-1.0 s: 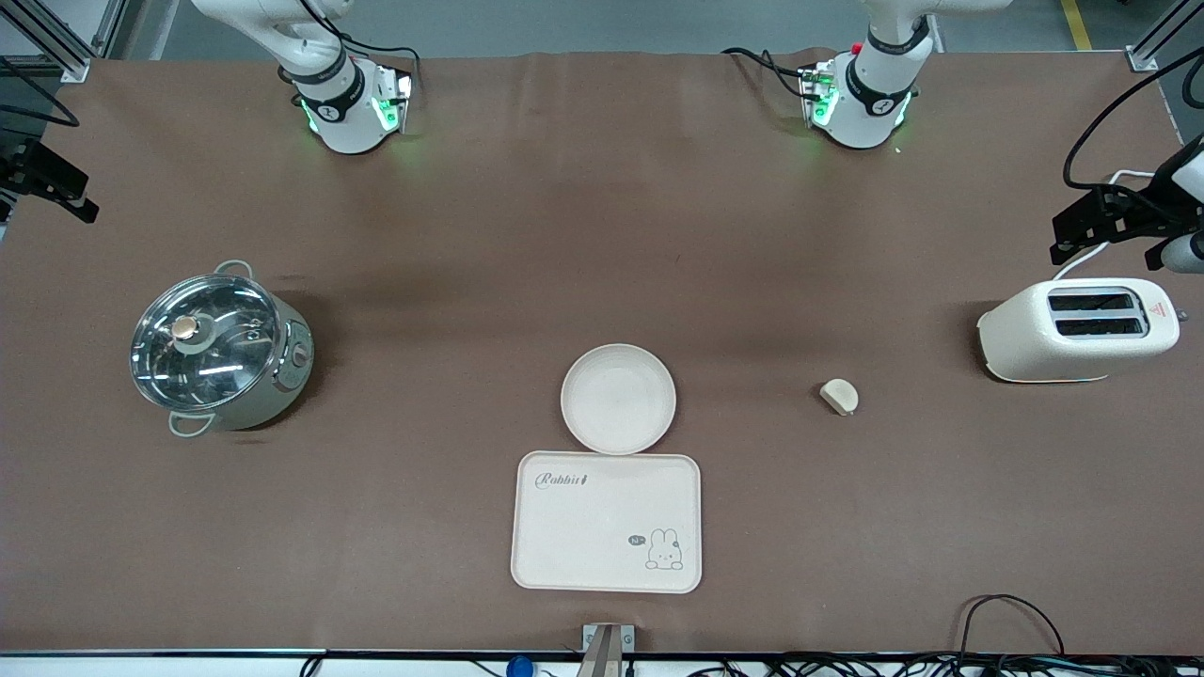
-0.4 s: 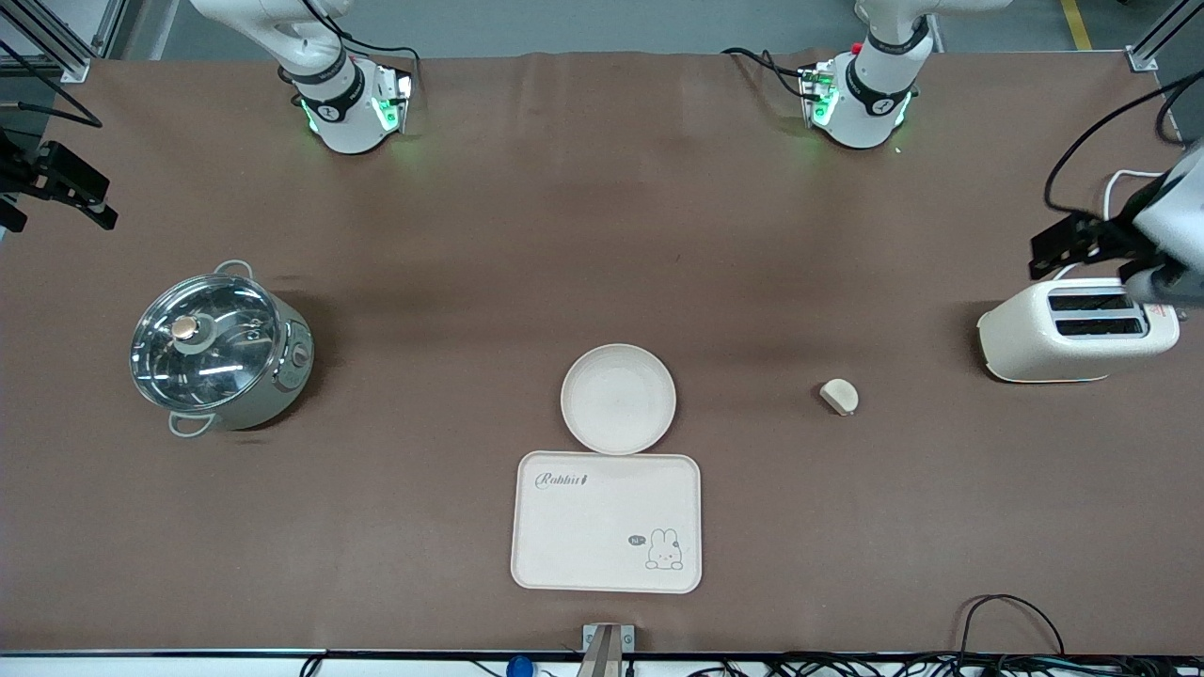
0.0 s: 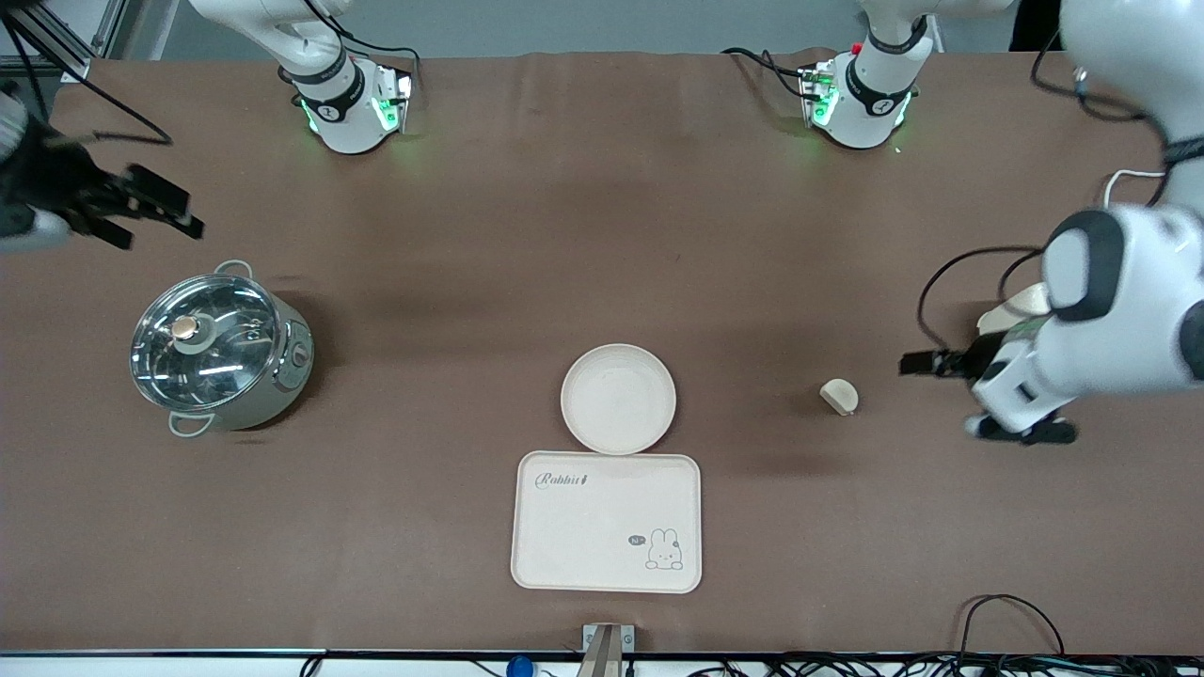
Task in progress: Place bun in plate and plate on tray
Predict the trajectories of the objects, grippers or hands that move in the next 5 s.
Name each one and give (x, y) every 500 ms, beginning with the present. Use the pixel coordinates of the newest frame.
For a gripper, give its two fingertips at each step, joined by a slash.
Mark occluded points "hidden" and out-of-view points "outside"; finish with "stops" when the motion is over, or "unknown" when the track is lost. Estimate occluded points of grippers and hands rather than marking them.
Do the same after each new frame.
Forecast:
small white bun: (839, 395) (839, 395) (839, 395) (796, 403) (727, 405) (662, 408) hidden hidden (649, 503) (619, 535) (634, 524)
round cream plate: (617, 399) (617, 399) (617, 399) (617, 399) (617, 399) (618, 401) (624, 419) (621, 459) (617, 499) (587, 533) (602, 522)
cream tray with rabbit print: (606, 521) (606, 521) (606, 521) (606, 521) (606, 521) (605, 523) (604, 537) (602, 542) (600, 547) (601, 546) (606, 538)
robot's left gripper: (902, 369)/(957, 372) (818, 406)/(865, 408) (824, 401)/(858, 402) (818, 409)/(824, 409) (721, 416)/(726, 415) (647, 413)/(654, 410) (631, 421)/(668, 409) (710, 430)/(763, 421) (889, 423)/(953, 420) (978, 300)/(1056, 297) (994, 248)/(1075, 243)
robot's right gripper: (135, 243)/(200, 233) (320, 323)/(377, 317) (467, 368)/(514, 368) (520, 384)/(566, 385) (542, 387)/(585, 390) (565, 405)/(582, 406) (573, 415)/(577, 415) (573, 433)/(576, 433) (565, 484)/(568, 485) (535, 518)/(537, 519) (552, 509)/(555, 510)

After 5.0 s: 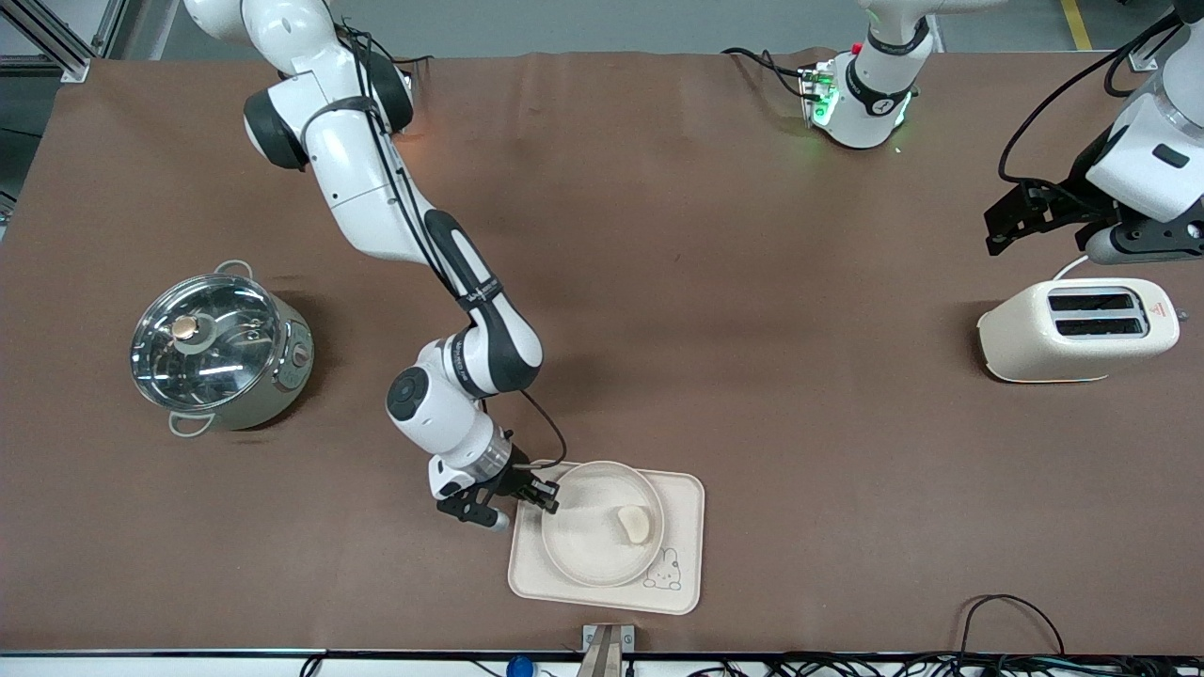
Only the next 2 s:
robot's right gripper: (551, 510)/(553, 511) (551, 509)/(560, 512) (489, 504)/(532, 514) (299, 451)/(362, 455) (102, 312)/(176, 319)

